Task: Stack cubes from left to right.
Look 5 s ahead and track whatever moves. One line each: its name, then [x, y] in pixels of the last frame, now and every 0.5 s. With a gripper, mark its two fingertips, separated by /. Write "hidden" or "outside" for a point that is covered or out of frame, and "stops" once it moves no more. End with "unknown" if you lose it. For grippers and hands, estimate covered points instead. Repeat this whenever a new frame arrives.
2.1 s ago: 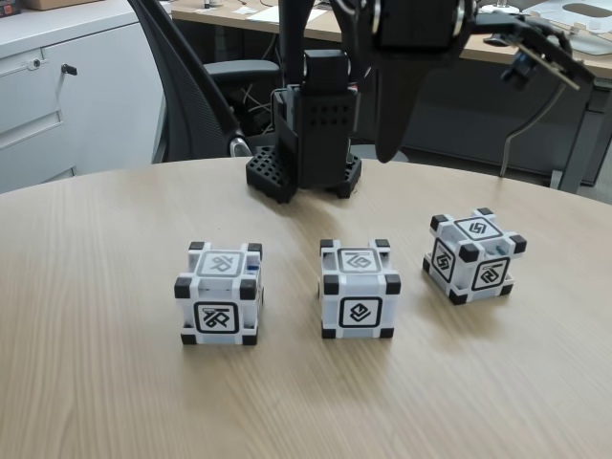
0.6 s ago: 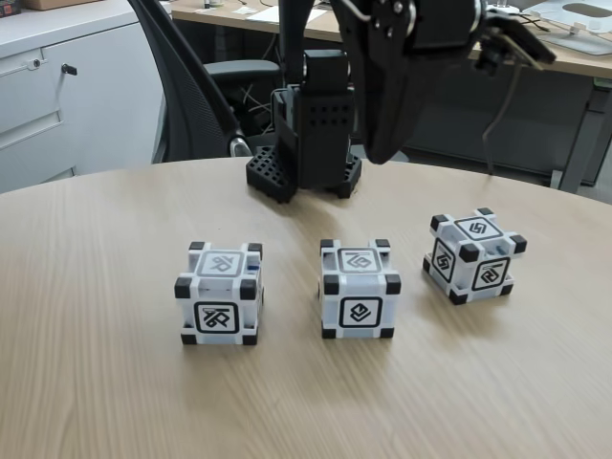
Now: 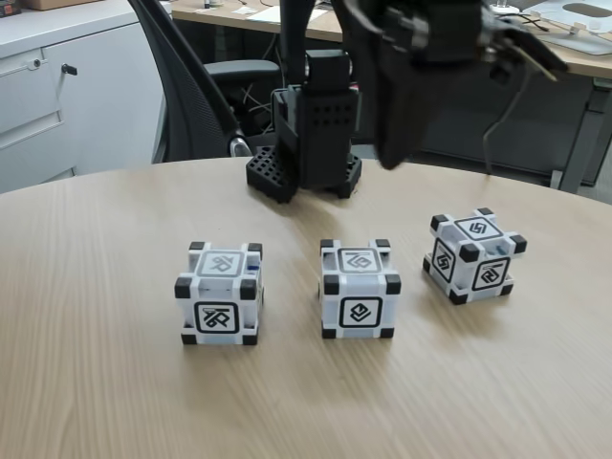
gripper: [387, 168]/[387, 168] [462, 163]/[462, 163] [480, 166]/[482, 167] [482, 166]/[482, 166] [461, 186]/[474, 201] [462, 181]/[528, 253] [453, 198]/[499, 282] [470, 194]/[522, 273] [479, 189]/[529, 263] [470, 201]/[513, 279] [448, 218]/[475, 296]

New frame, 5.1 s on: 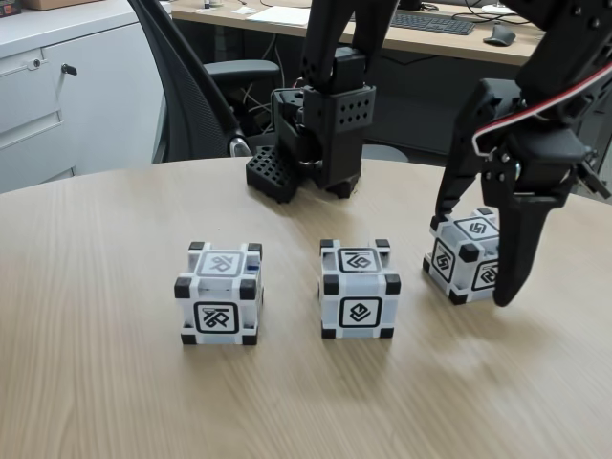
white cube with black corners and S-shaped symbol: [474, 256] [474, 256] [475, 251] [480, 242] [509, 203] [470, 181] [373, 184] [278, 182] [218, 182] [209, 199] [207, 219]
gripper: [446, 220]/[472, 290] [437, 226]/[461, 297] [437, 231]/[453, 270] [436, 231]/[454, 270] [471, 193]/[501, 224] [460, 168]/[485, 192] [361, 178]/[359, 204] [254, 174]/[228, 198] [204, 165]/[168, 186] [205, 181]/[169, 207] [210, 196]/[176, 227]

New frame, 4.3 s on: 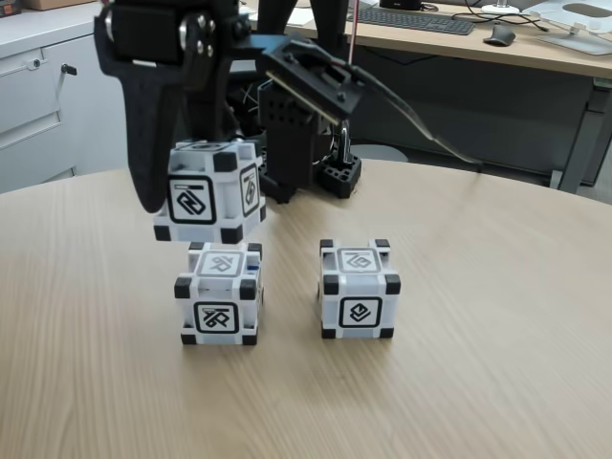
white cube with black corners and S-shaped symbol: [210, 191] [208, 211] [206, 230] [205, 238] stops
white cube with black corners and diamond symbol: [359, 288] [359, 288] [359, 288] [359, 288] [359, 288] [359, 288] [359, 288] [359, 288] [359, 287] [359, 285] [364, 252]
gripper: [204, 179]/[169, 205] [209, 195]/[175, 225] [209, 196]/[166, 238] [210, 191]/[145, 262] [267, 201]/[232, 281] [324, 210]/[306, 297] [331, 231]/[324, 321] [351, 240]/[352, 331] [349, 253]/[350, 310] [351, 265]/[354, 306] [362, 248]/[366, 285]

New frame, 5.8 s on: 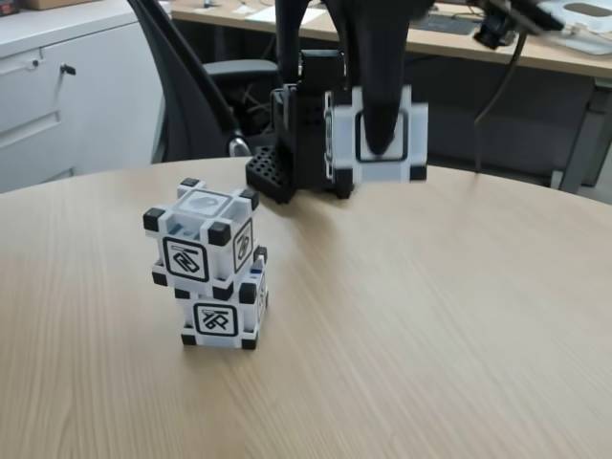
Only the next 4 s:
white cube with black corners and diamond symbol: [376, 135] [314, 127] [252, 120] [206, 128] [191, 137] [190, 151] [189, 161] stops
gripper: [363, 143]/[366, 161] [326, 137]/[321, 151] [265, 132]/[245, 145] [217, 126]/[186, 137] [214, 140]/[183, 157] [216, 136]/[159, 169] [249, 139]/[205, 181] [362, 162]/[368, 202] [385, 157]/[385, 157]

